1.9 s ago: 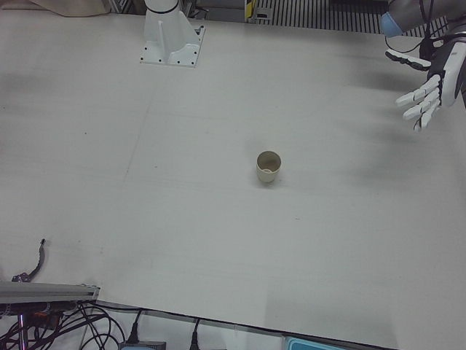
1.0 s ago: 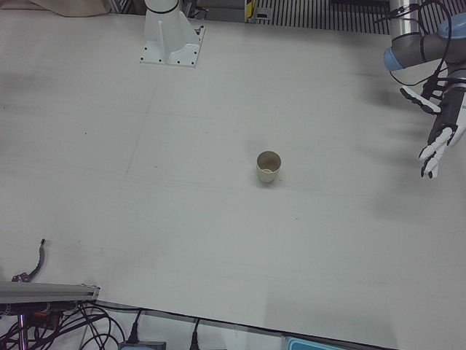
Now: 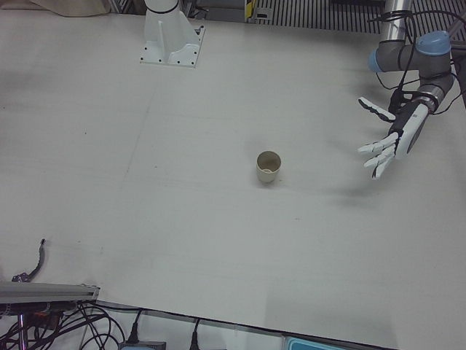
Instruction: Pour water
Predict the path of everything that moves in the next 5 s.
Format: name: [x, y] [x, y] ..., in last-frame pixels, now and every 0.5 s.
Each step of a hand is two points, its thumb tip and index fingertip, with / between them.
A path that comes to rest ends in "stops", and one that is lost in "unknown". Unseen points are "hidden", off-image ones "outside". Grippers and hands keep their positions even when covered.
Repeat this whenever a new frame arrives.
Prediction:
beige cup: [268, 166] [268, 166] [268, 166] [268, 166] [268, 166] [268, 166] [268, 166] [264, 164] [261, 161] [258, 159] [262, 161]
white five-fingered robot hand: [359, 100]/[358, 151] [336, 111]/[337, 164] [313, 122]/[316, 178] [292, 132]/[297, 190] [285, 134]/[288, 191] [277, 137]/[279, 192] [269, 139]/[270, 192] [260, 140]/[262, 183] [251, 141]/[253, 173] [244, 143]/[247, 165] [248, 149]/[250, 168]

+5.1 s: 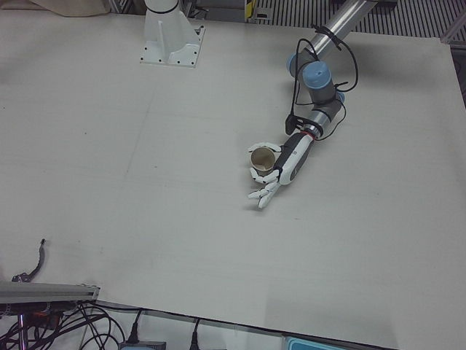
beige cup: [263, 162] [264, 163] [265, 164] [266, 165] [268, 165] [269, 166] [271, 166] [249, 160] [175, 144] [129, 130] [105, 120]
white five-fingered robot hand: [249, 150]/[251, 169] [250, 152]/[252, 170] [251, 153]/[253, 171] [252, 154]/[255, 172] [253, 154]/[256, 173] [255, 154]/[258, 173] [257, 154]/[260, 173] [237, 148]/[237, 169] [168, 131]/[161, 153] [126, 117]/[113, 140] [105, 108]/[88, 130]

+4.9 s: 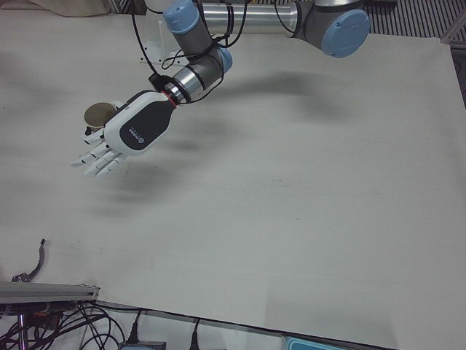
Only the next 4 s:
beige cup: [104, 120] [107, 120] [110, 120] [153, 134] [221, 157] [244, 166] [264, 174] [270, 179] [275, 184]
white five-fingered robot hand: [104, 108]/[87, 130] [107, 108]/[88, 130] [109, 108]/[89, 130] [149, 121]/[134, 144] [212, 143]/[205, 166] [236, 153]/[230, 176] [256, 161]/[251, 184] [261, 161]/[258, 188] [265, 162]/[264, 193]

